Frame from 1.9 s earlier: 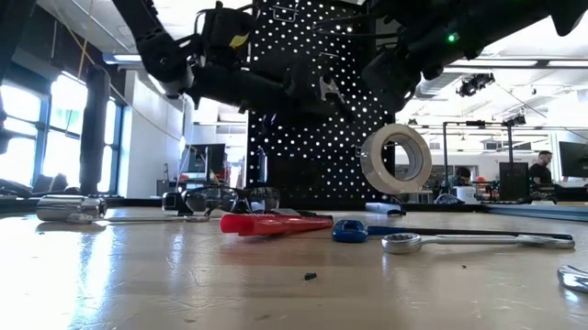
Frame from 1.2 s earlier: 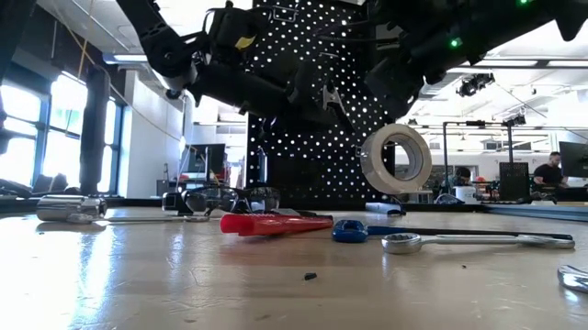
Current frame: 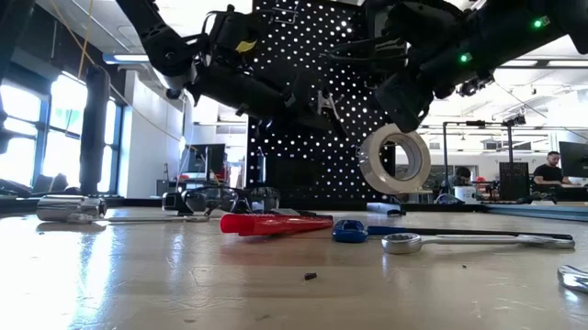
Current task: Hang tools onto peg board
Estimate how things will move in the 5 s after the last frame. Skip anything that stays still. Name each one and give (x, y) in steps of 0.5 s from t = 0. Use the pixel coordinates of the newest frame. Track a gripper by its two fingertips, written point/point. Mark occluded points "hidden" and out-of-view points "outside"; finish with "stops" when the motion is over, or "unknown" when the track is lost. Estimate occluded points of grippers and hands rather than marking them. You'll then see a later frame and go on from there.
black-handled pliers: (326, 112) (320, 111) (316, 113) (315, 114) stops
robot's left gripper: (320, 130)/(325, 127) (313, 133)/(319, 130) (309, 132)/(315, 130) (304, 133)/(316, 129) (304, 130)/(317, 127) (295, 125)/(307, 124) (296, 126)/(308, 125) (289, 103)/(300, 103) (252, 103)/(260, 101) (229, 96)/(236, 92) (229, 98)/(235, 95)
robot's right gripper: (369, 113)/(379, 102) (369, 114)/(379, 104) (369, 115)/(378, 105) (371, 121)/(380, 111) (371, 122)/(381, 112) (370, 122)/(379, 113) (362, 114)/(373, 107) (328, 103)/(338, 98) (320, 109)/(331, 105) (313, 117)/(324, 114) (311, 133)/(318, 132)

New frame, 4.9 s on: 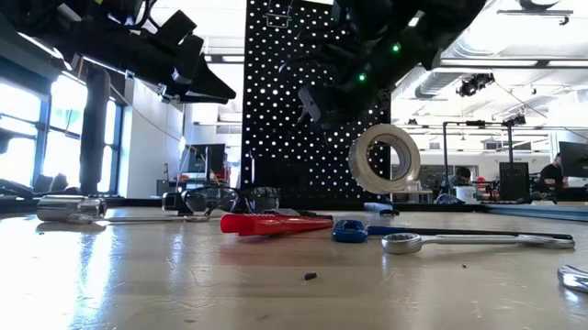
robot's right gripper: (310, 134)/(320, 132) (314, 134)/(315, 134) (313, 132)/(313, 132) (312, 131)/(312, 131) (314, 128)/(324, 125) (313, 126)/(325, 124) (311, 135)/(323, 135) (313, 136)/(314, 136) (308, 125)/(308, 125) (312, 131)/(313, 131) (303, 136)/(304, 136)

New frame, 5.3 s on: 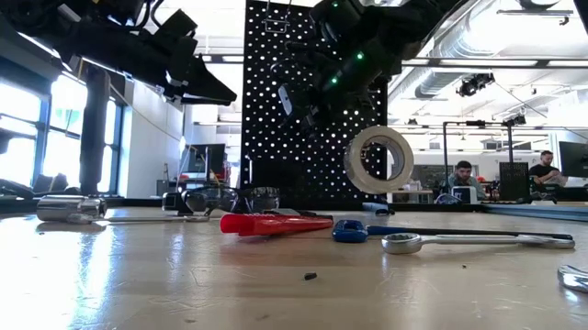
black-handled pliers: (300, 113) (303, 117) (306, 121) stops
chrome socket: (71, 208) (71, 208) (71, 208) (71, 208) (71, 208) (71, 208) (66, 209) (63, 209) (67, 209) (86, 191) (128, 143)
robot's left gripper: (231, 100)/(236, 97) (231, 100)/(236, 97) (230, 103)/(235, 100) (225, 114)/(228, 112) (193, 158)/(189, 156) (117, 196)/(105, 195) (80, 198)/(62, 201) (70, 203)/(51, 207) (57, 226)/(45, 229) (79, 208)/(70, 209) (146, 130)/(141, 128)
robot's right gripper: (304, 133)/(305, 133) (303, 135)/(312, 134) (307, 138)/(316, 137) (317, 122)/(327, 119) (307, 133)/(312, 132) (311, 134)/(313, 131) (331, 169)/(332, 165) (325, 170)/(326, 166) (322, 167)/(323, 163) (316, 162)/(318, 158) (292, 123)/(295, 122)

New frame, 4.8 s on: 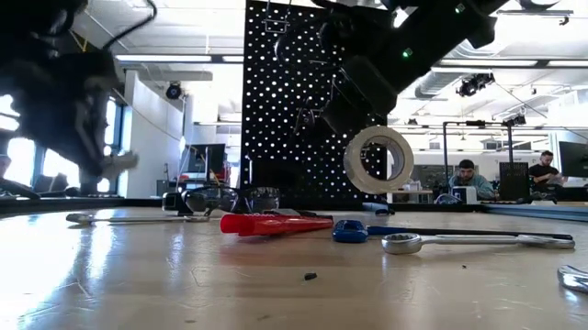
chrome socket: (108, 165) (157, 109) (206, 54) (240, 20) (253, 21) (259, 22) (261, 24) (261, 31) (264, 55) (272, 87) (281, 119)
robot's left gripper: (112, 170)/(105, 169) (190, 73)/(187, 69) (226, 39)/(222, 32) (251, 30)/(247, 21) (262, 27)/(259, 18) (270, 28)/(267, 19) (270, 29)/(268, 21) (270, 32)/(268, 24) (252, 71)/(256, 64) (226, 89)/(229, 83) (225, 92)/(227, 86)
robot's right gripper: (301, 145)/(303, 142) (270, 38)/(272, 44) outside/(264, 9) outside/(262, 11) outside/(262, 12) outside/(258, 13) (256, 5)/(257, 14) (256, 11)/(258, 19) (260, 40)/(264, 46) (266, 99)/(271, 100) (272, 124)/(278, 124)

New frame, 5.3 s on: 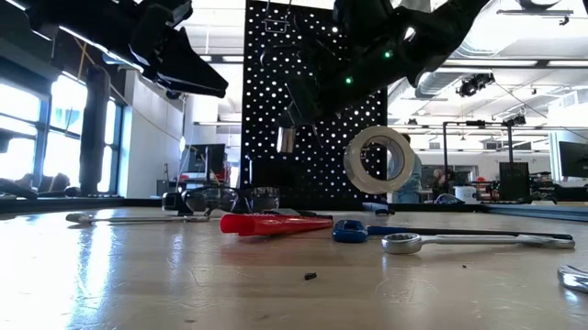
chrome socket: (286, 138) (288, 144) (291, 150) (293, 154) (294, 157) stops
robot's left gripper: (225, 92)/(227, 86) (225, 92)/(227, 86) (226, 92)/(227, 85) (226, 92)/(227, 85) (225, 92)/(226, 86) (199, 115)/(194, 112) (85, 89)/(40, 52) outside outside outside outside
robot's right gripper: (276, 129)/(282, 128) (279, 135)/(285, 134) (280, 142)/(285, 141) (280, 156)/(285, 154) (282, 159)/(289, 157) (277, 153)/(286, 150) (274, 138)/(281, 133) stops

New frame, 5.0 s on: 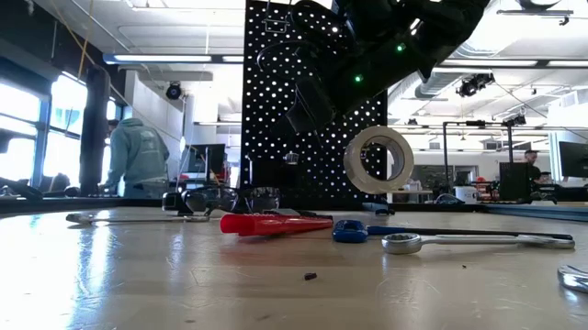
chrome socket: hidden hidden hidden hidden (63, 136) (124, 146) (176, 172) (186, 198) stops
robot's left gripper: outside outside outside outside (64, 141)/(40, 145) (159, 135)/(143, 138) (194, 181)/(179, 185) (201, 195)/(184, 202) (211, 191)/(185, 200) (197, 183)/(168, 193) (167, 142)/(144, 146)
robot's right gripper: (272, 138)/(280, 136) (272, 139)/(280, 137) (273, 141)/(280, 139) (272, 141)/(279, 139) (272, 142)/(279, 140) (279, 156)/(284, 153) (283, 160)/(284, 156) (283, 159)/(285, 156) (283, 159)/(284, 156) (269, 137)/(269, 139) (252, 106)/(254, 111)

